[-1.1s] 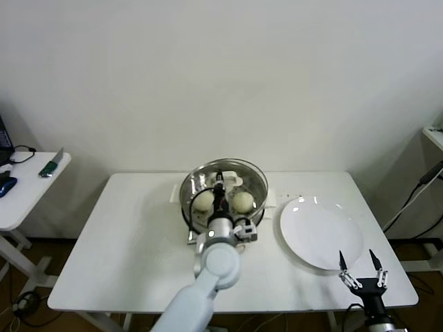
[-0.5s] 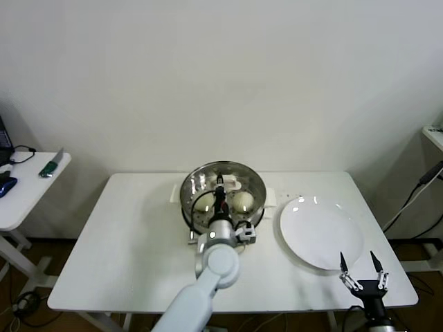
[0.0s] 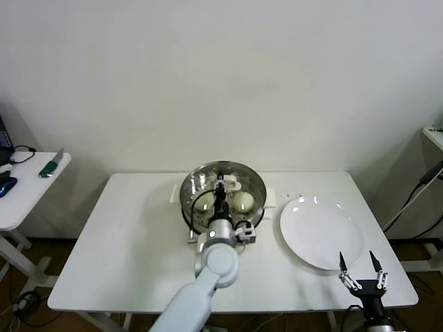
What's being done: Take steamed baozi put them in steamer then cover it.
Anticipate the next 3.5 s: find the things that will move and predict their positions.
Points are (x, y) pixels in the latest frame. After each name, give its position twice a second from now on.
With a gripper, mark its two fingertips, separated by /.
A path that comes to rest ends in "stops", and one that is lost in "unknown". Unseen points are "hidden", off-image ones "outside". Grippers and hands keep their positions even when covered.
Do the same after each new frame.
robot's left gripper: (220, 170)/(221, 175) (216, 166)/(219, 182) (199, 166)/(210, 186) (147, 176)/(175, 191) (118, 209)/(150, 214) (119, 242)/(149, 243) (123, 253)/(153, 254) (124, 256)/(153, 256)
robot's right gripper: (371, 252)/(340, 252) (370, 253)/(340, 253) (369, 253)/(339, 251) (364, 251)/(334, 250) (354, 254)/(326, 255) (350, 251)/(323, 253) stops

